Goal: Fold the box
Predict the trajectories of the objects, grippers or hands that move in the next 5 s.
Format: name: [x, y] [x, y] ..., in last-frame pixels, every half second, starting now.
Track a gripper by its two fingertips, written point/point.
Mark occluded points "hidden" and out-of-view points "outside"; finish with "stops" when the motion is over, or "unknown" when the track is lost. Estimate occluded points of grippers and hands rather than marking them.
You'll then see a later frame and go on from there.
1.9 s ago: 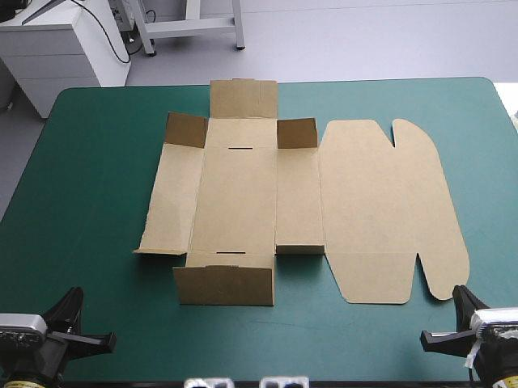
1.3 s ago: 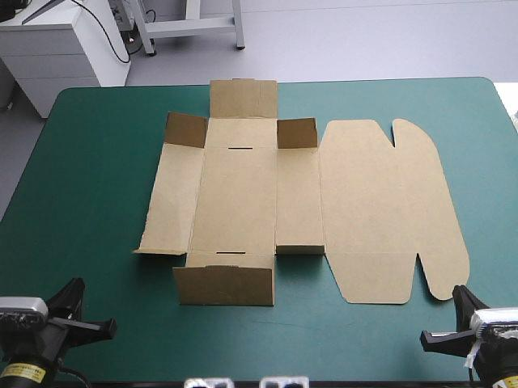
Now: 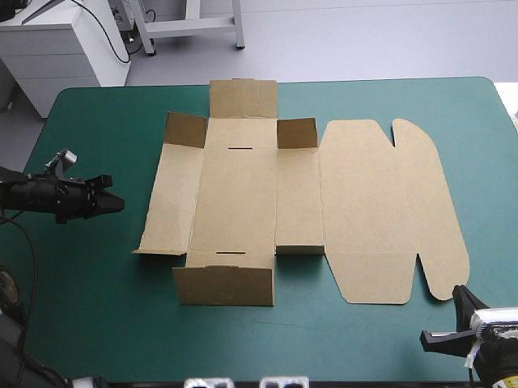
brown cardboard box: [303, 199] [303, 199] [303, 199] [304, 199] [288, 201] [268, 200] [259, 198] [265, 253] [273, 255] [282, 257] [287, 260]
left gripper: [123, 201]/[124, 206] [136, 206]/[133, 213] [157, 205]/[138, 218] [183, 207]/[162, 219] [171, 206]/[157, 213] [153, 195]/[148, 198] [164, 156]/[160, 157] [184, 170]/[184, 164] [206, 156]/[205, 154] [227, 142]/[227, 145] [238, 138]/[238, 144]

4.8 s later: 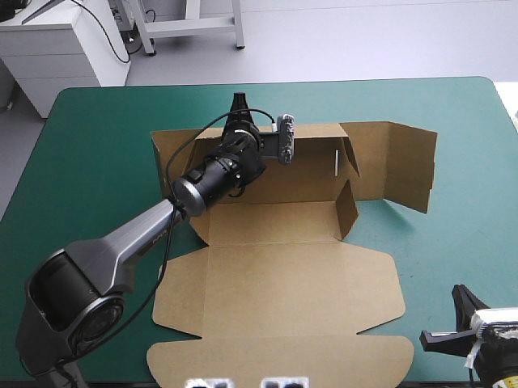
brown cardboard box: [287, 259] [286, 262] [286, 266] [285, 268] [285, 268] [285, 268] [281, 269] [276, 271] stops
left gripper: [240, 133]/[240, 139] [235, 144]/[235, 150] [230, 155]/[230, 162] [227, 164]/[227, 171] stops
right gripper: [422, 339]/[458, 287] [424, 333]/[460, 283] [426, 328]/[461, 279] [424, 301]/[457, 258] [406, 191]/[432, 173] [388, 131]/[402, 128] [375, 152]/[379, 149] [368, 175]/[372, 172] [355, 198]/[359, 194] [343, 220]/[345, 216] [324, 224]/[327, 220]

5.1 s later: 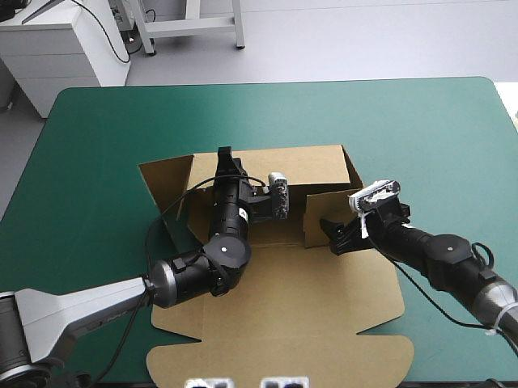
brown cardboard box: [274, 271] [280, 268] [283, 268] [284, 269] [290, 273] [293, 273] [296, 273] [297, 272] [296, 269] [293, 265] [296, 262]
left gripper: [227, 164]/[227, 171] [227, 164]/[227, 171] [244, 157]/[237, 192] [241, 141]/[236, 188] [263, 184]/[256, 228] [221, 185]/[239, 253] [178, 185]/[221, 278] [159, 190]/[174, 255] [135, 181]/[135, 215] [104, 163]/[106, 173] [97, 157]/[99, 163]
right gripper: [321, 224]/[324, 220] [333, 207]/[340, 195] [337, 202]/[343, 196] [338, 202]/[343, 196] [334, 204]/[339, 197] [335, 203]/[341, 197] [337, 202]/[343, 196] [339, 202]/[345, 195] [340, 198]/[346, 192] [341, 193]/[347, 188] [348, 186]/[354, 182]

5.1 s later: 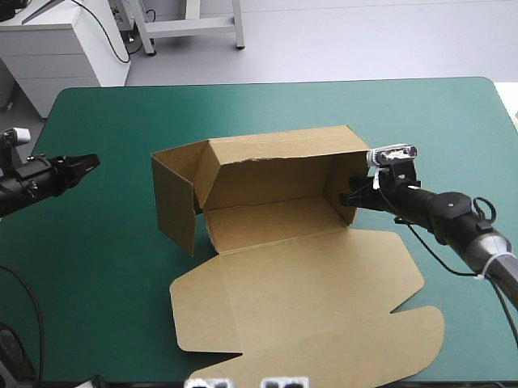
brown cardboard box: [296, 261] [294, 260] [311, 263] [314, 259] [313, 249] [313, 244] [313, 242] [310, 244] [322, 232] [319, 208] [299, 197]
left gripper: [97, 157]/[99, 162] [96, 156]/[97, 162] [96, 156]/[97, 162] [95, 155]/[97, 160] [95, 151]/[96, 157] [94, 151]/[96, 157] [96, 152]/[98, 157] [98, 153]/[99, 158] [96, 152]/[97, 158] [120, 163]/[123, 169] [184, 165]/[185, 171]
right gripper: [350, 184]/[355, 180] [353, 178]/[360, 176] [374, 182]/[381, 181] [366, 175]/[373, 173] [358, 158]/[367, 157] [353, 150]/[380, 149] [351, 172]/[382, 173] [354, 179]/[366, 178] [370, 160]/[377, 158] [376, 132]/[385, 130] [364, 123]/[373, 121]

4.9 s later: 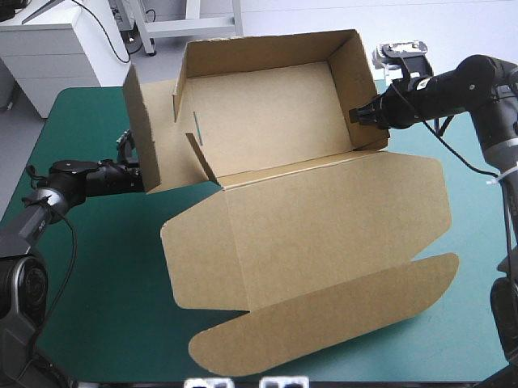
brown cardboard box: [297, 196] [314, 199] [322, 200] [315, 198] [304, 196] [299, 194] [300, 194] [302, 192] [292, 198] [280, 229] [288, 257]
left gripper: [181, 171]/[182, 176] [211, 119]/[211, 125] [211, 120]/[211, 126] [219, 123]/[218, 129] [229, 126]/[228, 132] [231, 133]/[229, 138] [229, 138]/[227, 143] [221, 137]/[217, 141] [204, 143]/[197, 144] [202, 161]/[194, 162] [215, 190]/[209, 190]
right gripper: [364, 122]/[372, 120] [367, 130]/[375, 128] [371, 131]/[379, 129] [362, 130]/[370, 128] [351, 128]/[359, 127] [343, 127]/[351, 125] [341, 126]/[350, 124] [346, 127]/[354, 124] [346, 136]/[354, 134] [341, 163]/[349, 162] [346, 192]/[354, 191]

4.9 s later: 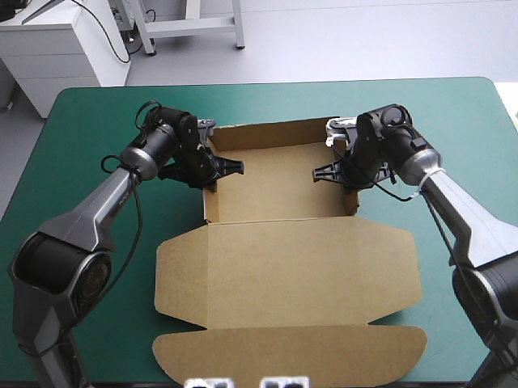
brown cardboard box: [288, 256] [289, 259] [286, 258] [284, 258] [284, 258] [284, 258] [287, 259] [290, 260] [293, 262] [347, 219] [406, 174]
left gripper: [215, 189]/[208, 189] [218, 192]/[211, 192] [222, 189]/[201, 186] [224, 182]/[190, 178] [215, 146]/[180, 147] [206, 109]/[170, 116] [180, 157]/[161, 176] [154, 211]/[152, 241] [127, 264]/[144, 307] [124, 268]/[142, 313] [123, 268]/[141, 315]
right gripper: [346, 191]/[354, 190] [346, 196]/[353, 195] [334, 187]/[357, 186] [324, 177]/[361, 176] [328, 167]/[364, 165] [332, 157]/[368, 153] [333, 169]/[360, 165] [334, 181]/[351, 179] [334, 194]/[342, 192] [403, 159]/[410, 158] [475, 121]/[483, 121]

